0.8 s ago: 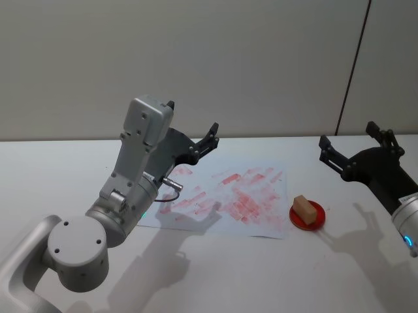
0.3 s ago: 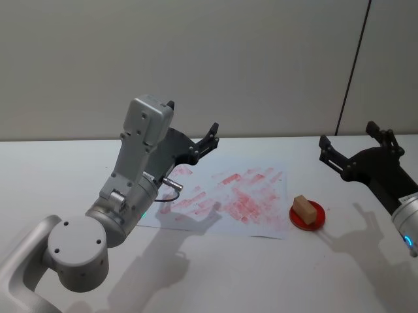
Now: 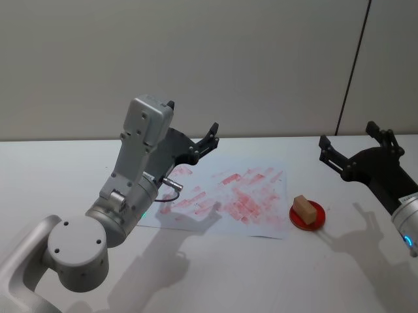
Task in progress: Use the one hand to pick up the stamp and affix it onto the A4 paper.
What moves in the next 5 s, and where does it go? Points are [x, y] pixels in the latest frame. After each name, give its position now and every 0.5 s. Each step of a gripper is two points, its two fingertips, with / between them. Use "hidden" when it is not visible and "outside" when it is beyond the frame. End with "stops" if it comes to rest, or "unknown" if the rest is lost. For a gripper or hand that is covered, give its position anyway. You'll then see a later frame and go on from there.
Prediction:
wooden block stamp: [304, 209] [304, 209] [304, 209] [304, 209] [304, 209] [304, 209] [304, 209] [303, 209] [302, 209] [276, 206] [249, 203]
robot's right gripper: [324, 140]/[368, 126] [330, 152]/[372, 138] [321, 179]/[359, 164] [306, 199]/[343, 184] [297, 207]/[333, 192] [289, 210]/[324, 195] [285, 212]/[315, 198] [291, 208]/[306, 202] [294, 206]/[302, 202] [274, 180]/[282, 176] [232, 179]/[240, 174]

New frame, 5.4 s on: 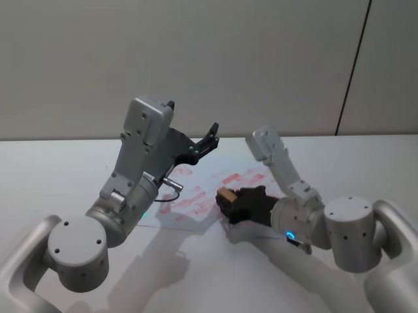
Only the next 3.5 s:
wooden block stamp: [228, 201] [234, 188] [240, 176] [263, 174] [298, 189] [314, 204] [315, 208] [315, 209]
robot's right gripper: [220, 199]/[227, 194] [219, 210]/[226, 205] [218, 185]/[224, 180] [256, 166]/[264, 163] [295, 187]/[302, 183] [307, 202]/[314, 198] [305, 208]/[317, 200] [297, 214]/[324, 197]

